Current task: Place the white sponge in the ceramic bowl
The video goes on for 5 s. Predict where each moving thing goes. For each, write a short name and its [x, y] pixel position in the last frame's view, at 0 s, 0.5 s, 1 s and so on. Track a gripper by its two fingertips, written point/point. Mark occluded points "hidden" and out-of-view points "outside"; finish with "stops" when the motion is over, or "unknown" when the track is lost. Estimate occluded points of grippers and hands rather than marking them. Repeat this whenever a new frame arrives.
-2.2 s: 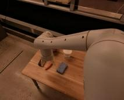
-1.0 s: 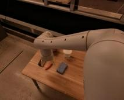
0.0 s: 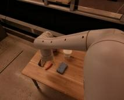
robot's right gripper: [42, 66]/[54, 64] [42, 66]/[54, 64] [47, 60]/[58, 60] [53, 53]/[64, 55] [55, 56]/[65, 60] [56, 59]/[66, 63] [56, 60]/[66, 64] [57, 59]/[67, 61] [54, 61]/[64, 63] stops

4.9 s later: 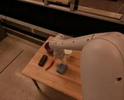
robot's right gripper: [54, 61]/[64, 63] [54, 61]/[64, 64] [54, 61]/[64, 64] [55, 61]/[64, 64] [55, 61]/[65, 64] [55, 61]/[65, 64] [55, 60]/[64, 63] [54, 57]/[64, 60] [53, 57]/[64, 60] [53, 57]/[64, 60] [56, 55]/[66, 59]

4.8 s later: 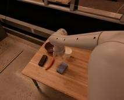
robot's right gripper: [54, 57]/[64, 60] [61, 54]/[71, 59] [61, 58]/[71, 64] [61, 58]/[71, 64] [61, 58]/[71, 64] [61, 58]/[71, 64] [61, 58]/[71, 64] [60, 59]/[70, 64] [57, 58]/[68, 63] [57, 65]/[68, 68] [55, 64]/[65, 68]

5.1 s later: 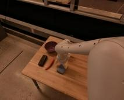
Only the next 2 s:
blue-gray sponge: [62, 68] [62, 68] [61, 66] [59, 62] [58, 53]
robot's right gripper: [55, 64]/[65, 68] [59, 66]/[65, 68] [61, 64]/[62, 64] [60, 59]/[61, 59] [59, 51]/[60, 51]

